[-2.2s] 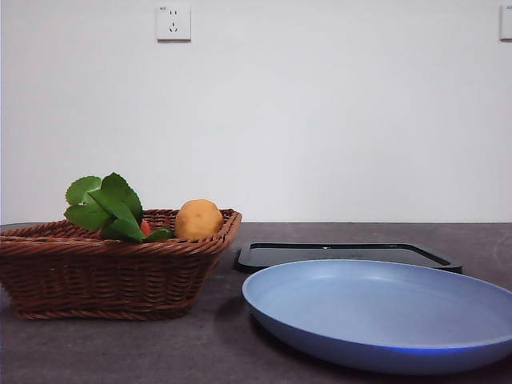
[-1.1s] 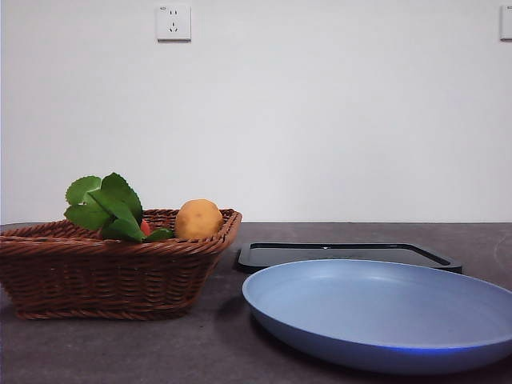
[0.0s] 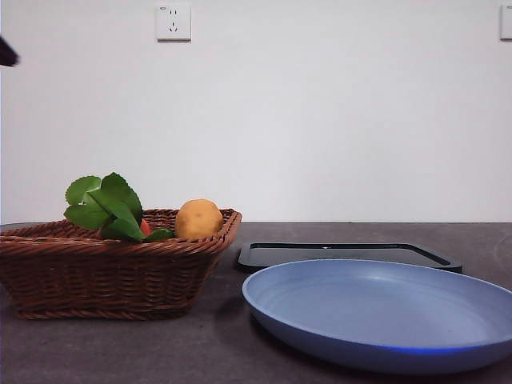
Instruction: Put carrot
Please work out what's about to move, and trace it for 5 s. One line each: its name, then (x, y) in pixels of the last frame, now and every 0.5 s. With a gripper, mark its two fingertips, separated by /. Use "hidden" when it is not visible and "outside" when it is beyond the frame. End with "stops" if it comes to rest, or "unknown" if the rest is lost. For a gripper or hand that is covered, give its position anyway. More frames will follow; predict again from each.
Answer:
toy carrot with green leaves: (112, 218) (112, 218) (112, 218) (112, 218) (112, 218) (117, 182) (134, 79) (285, 59) (318, 154) (347, 174) (330, 199)
blue plate: (386, 314) (386, 314) (384, 313) (384, 283) (392, 216) (392, 204) (391, 203) (389, 201) (389, 200) (383, 203) (349, 208)
left gripper: (14, 64)/(18, 58) (64, 97)/(73, 89) (63, 109)/(93, 74) (58, 126)/(96, 91) (59, 192)/(114, 166) (98, 213)/(149, 203) (142, 99)/(180, 100) (299, 69)/(340, 65) (327, 165)/(369, 164) (330, 178)/(373, 164) outside
right gripper: outside outside (480, 265)/(504, 274) (485, 277)/(494, 287) (504, 210)/(510, 221) (504, 200)/(510, 210) (503, 199)/(510, 210) (500, 199)/(509, 210) (499, 199)/(509, 210) (487, 200)/(496, 210) (418, 201)/(426, 205)

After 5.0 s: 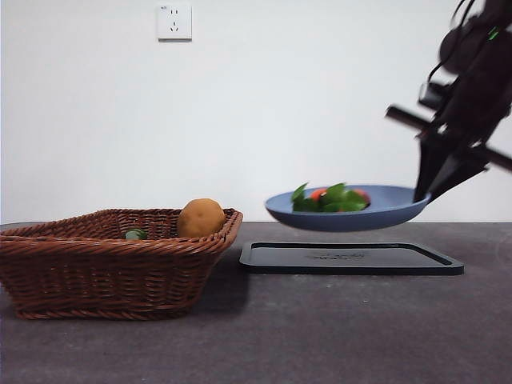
toy carrot with green leaves: (329, 200) (323, 236) stops
blue plate: (347, 208) (338, 244) stops
right gripper: (415, 201)/(423, 205) (403, 234)/(415, 239) (415, 168)/(435, 175) (419, 42)/(423, 42) (421, 13)/(423, 18) (430, 26)/(433, 30) (430, 26)/(433, 30) (430, 26)/(433, 30) (430, 26)/(433, 30) (430, 26)/(433, 30) (436, 20)/(439, 25)

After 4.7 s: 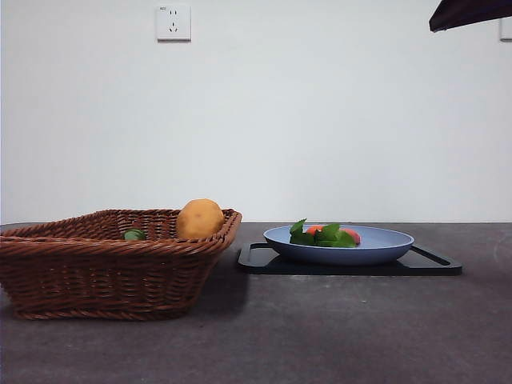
right gripper: (430, 26)/(433, 30) (438, 17)/(441, 23) (443, 11)/(446, 18) outside outside outside outside outside outside outside outside

